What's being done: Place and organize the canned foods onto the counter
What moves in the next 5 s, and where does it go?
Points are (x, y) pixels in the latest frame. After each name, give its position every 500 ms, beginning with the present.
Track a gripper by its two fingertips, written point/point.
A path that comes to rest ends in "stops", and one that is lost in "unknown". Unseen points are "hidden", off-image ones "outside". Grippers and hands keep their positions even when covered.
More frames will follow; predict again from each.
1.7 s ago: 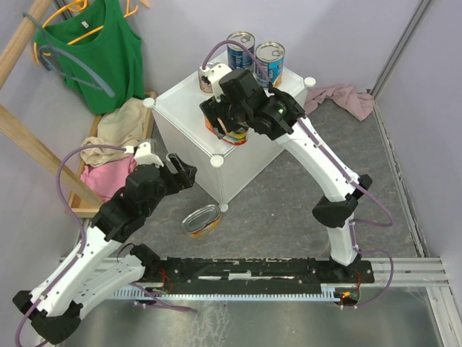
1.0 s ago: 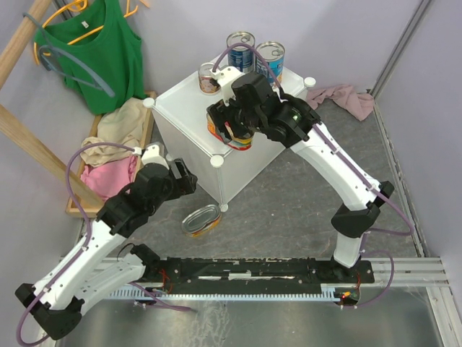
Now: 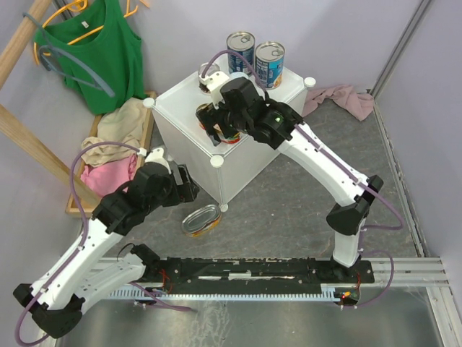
oval can with gold lid: (218, 124) (218, 123) (218, 123) (222, 123) (228, 123) (235, 123) (242, 123) (247, 122) stops
oval can with silver face: (201, 220) (201, 220) (201, 220) (201, 220) (201, 220) (201, 220) (201, 220) (201, 220) (201, 223) (209, 224) (211, 212)
white cube cabinet: (227, 128) (227, 128) (227, 128) (228, 128) (231, 127) (235, 126) (239, 125) (242, 124) stops
tall dark blue can: (240, 53) (240, 53) (240, 53) (242, 53) (244, 52) (246, 52) (249, 51) stops
tall blue soup can: (269, 64) (269, 64) (269, 64) (271, 64) (273, 63) (276, 62) (280, 60) stops
small reddish can: (209, 78) (209, 78) (209, 78) (211, 78) (214, 79) (217, 79) (222, 79) (224, 80) stops
small green can with white lid: (238, 87) (238, 87) (238, 87) (240, 87) (244, 87) (248, 87) (253, 86) (256, 85) stops
robot's left gripper: (174, 193)/(198, 189) (175, 204)/(199, 202) (178, 214)/(203, 214) (181, 213)/(206, 218) (182, 215)/(205, 223) (190, 212)/(212, 223) (195, 209)/(215, 221) (197, 210)/(217, 222) (198, 214)/(214, 224) (201, 216)/(218, 222) (203, 205)/(220, 205)
robot's right gripper: (209, 133)/(230, 116) (217, 120)/(240, 102) (236, 118)/(262, 100) (249, 121)/(276, 102) (255, 127)/(281, 107) (258, 127)/(284, 106) (259, 127)/(285, 107) (260, 129)/(286, 108) (260, 131)/(286, 110) (264, 134)/(290, 113) (264, 138)/(289, 118)

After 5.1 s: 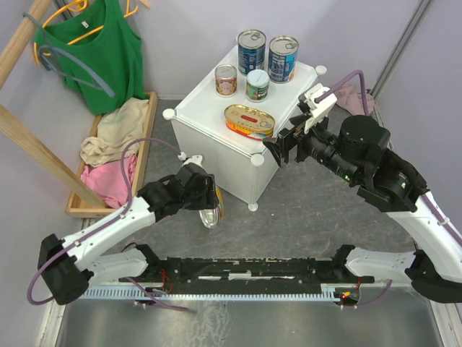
oval can with silver face: (212, 207) (204, 186) (197, 160) (202, 131) (195, 107) (202, 96) (203, 95) (202, 95) (204, 95) (204, 103) (204, 104)
robot's left gripper: (200, 202)/(217, 201) (191, 184)/(208, 181) (181, 159)/(200, 155) (185, 131)/(206, 128) (178, 102)/(197, 95) (189, 97)/(206, 89) (190, 96)/(206, 87) (190, 96)/(206, 87) (192, 95)/(207, 86) (195, 101)/(210, 92) (194, 100)/(210, 92)
robot's right gripper: (264, 139)/(289, 119) (266, 140)/(290, 121) (266, 142)/(291, 123) (269, 141)/(294, 122) (270, 143)/(295, 124) (269, 147)/(294, 128) (269, 150)/(293, 132) stops

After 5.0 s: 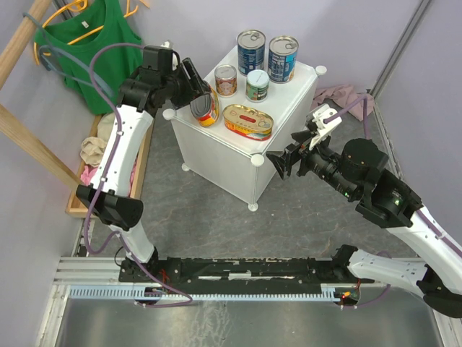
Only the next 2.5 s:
robot's left gripper: (194, 100)/(210, 92) (194, 101)/(210, 92) (195, 100)/(211, 92) (191, 106)/(213, 95) (184, 106)/(206, 95) (152, 134)/(172, 122)
robot's right gripper: (267, 152)/(290, 134) (268, 152)/(291, 135) (264, 151)/(287, 134) (264, 150)/(287, 133) (262, 146)/(286, 130) (292, 135)/(325, 127)

